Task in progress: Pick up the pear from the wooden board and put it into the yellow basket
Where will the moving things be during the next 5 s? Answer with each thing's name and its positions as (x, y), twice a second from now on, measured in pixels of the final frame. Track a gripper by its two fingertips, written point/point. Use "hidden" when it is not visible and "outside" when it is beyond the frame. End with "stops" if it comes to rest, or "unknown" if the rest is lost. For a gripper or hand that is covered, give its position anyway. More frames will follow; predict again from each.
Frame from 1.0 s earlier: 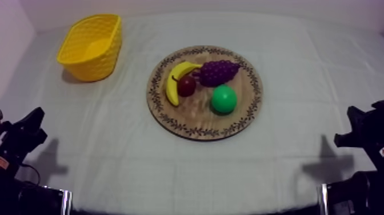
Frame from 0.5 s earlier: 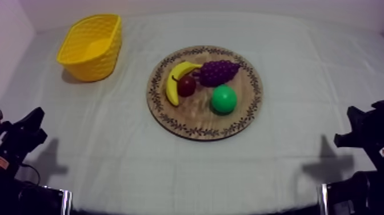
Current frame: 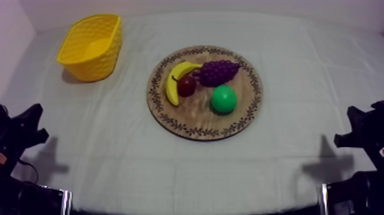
green ball-shaped pear: (224, 99) (224, 99) (224, 99) (224, 99) (224, 99) (224, 99) (224, 99) (224, 99) (193, 76) (154, 47) (122, 32)
robot's left gripper: (41, 108)/(41, 108) (33, 56)/(33, 56) outside (170, 33)/(170, 33) (184, 76)/(201, 77) (173, 89)/(218, 90) (186, 101)/(228, 103) (200, 103)/(239, 103) (207, 103)/(234, 104) (167, 71)/(195, 66) (85, 39)/(111, 28)

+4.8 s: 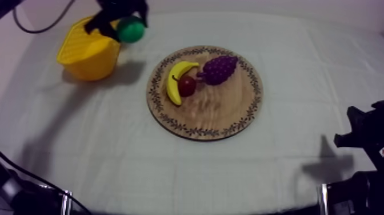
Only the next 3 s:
green ball-shaped pear: (130, 29) (109, 35) (89, 40) (89, 44) (95, 48) stops
robot's left gripper: (114, 43)/(141, 33) (66, 44)/(89, 35) (77, 49)/(98, 43) (79, 49)/(103, 41) (84, 37)/(86, 36) (53, 59)/(53, 59) (41, 118)/(41, 118)

